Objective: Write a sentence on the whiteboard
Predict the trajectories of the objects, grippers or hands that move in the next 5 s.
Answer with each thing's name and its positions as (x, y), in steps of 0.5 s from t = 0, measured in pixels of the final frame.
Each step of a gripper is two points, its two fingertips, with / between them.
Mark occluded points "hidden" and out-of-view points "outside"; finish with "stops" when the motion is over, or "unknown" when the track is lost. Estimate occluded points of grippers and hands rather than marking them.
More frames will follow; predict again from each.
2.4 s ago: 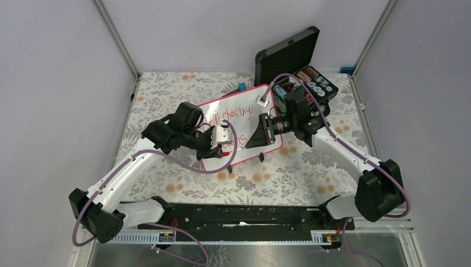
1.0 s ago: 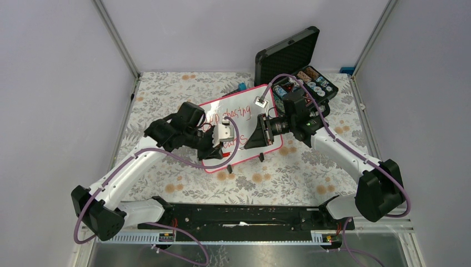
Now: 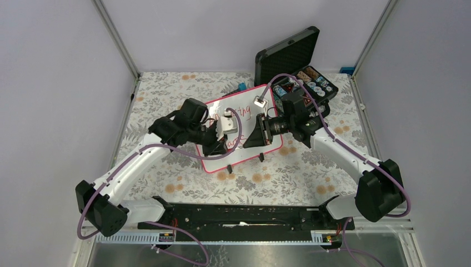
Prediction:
white marker pen: (252, 145) (248, 142) (243, 145) (240, 147) (242, 139) (242, 136) (243, 137) (245, 139) (247, 140) (249, 144) (250, 149)
red marker cap: (229, 150) (229, 147) (228, 149) (226, 149) (228, 141) (228, 138) (229, 139) (231, 141) (234, 143) (235, 147) (237, 150)
robot's left gripper: (228, 151)/(228, 152) (228, 146)/(229, 148) (226, 148)/(226, 150) (233, 127)/(236, 139) (214, 129)/(216, 136) (220, 134)/(221, 141) (228, 141)/(228, 143) (231, 145)/(231, 146) (233, 148)/(233, 148) (231, 150)/(231, 151) (235, 154)/(235, 154)
robot's right gripper: (243, 146)/(244, 145) (241, 143)/(241, 142) (238, 145)/(238, 145) (237, 147)/(238, 147) (242, 137)/(242, 136) (242, 134)/(241, 134) (240, 136)/(240, 136) (240, 139)/(240, 139) (243, 140)/(243, 140) (265, 129)/(269, 120) (259, 150)/(261, 133)

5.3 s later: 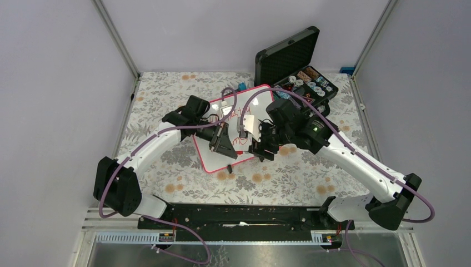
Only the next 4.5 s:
white marker pen: (251, 152) (251, 153) (251, 152) (257, 153) (293, 147) (324, 143) (324, 150) stops
red marker cap: (238, 153) (238, 153) (238, 152) (244, 150) (283, 140) (316, 132) (316, 137) stops
robot's left gripper: (237, 156)/(237, 156) (238, 157)/(238, 157) (238, 157)/(238, 157) (229, 144)/(232, 147) (191, 105)/(202, 109) (156, 108)/(172, 107) (156, 124)/(172, 123) (156, 128)/(173, 128) (137, 103)/(156, 103) (105, 76)/(128, 75)
robot's right gripper: (254, 155)/(256, 138) (250, 158)/(250, 143) (250, 151)/(250, 151) (258, 152)/(258, 152) (302, 132)/(302, 132) (323, 142)/(323, 142) (323, 149)/(323, 149) (315, 149)/(331, 146) (323, 96)/(342, 92) (350, 59)/(372, 57)

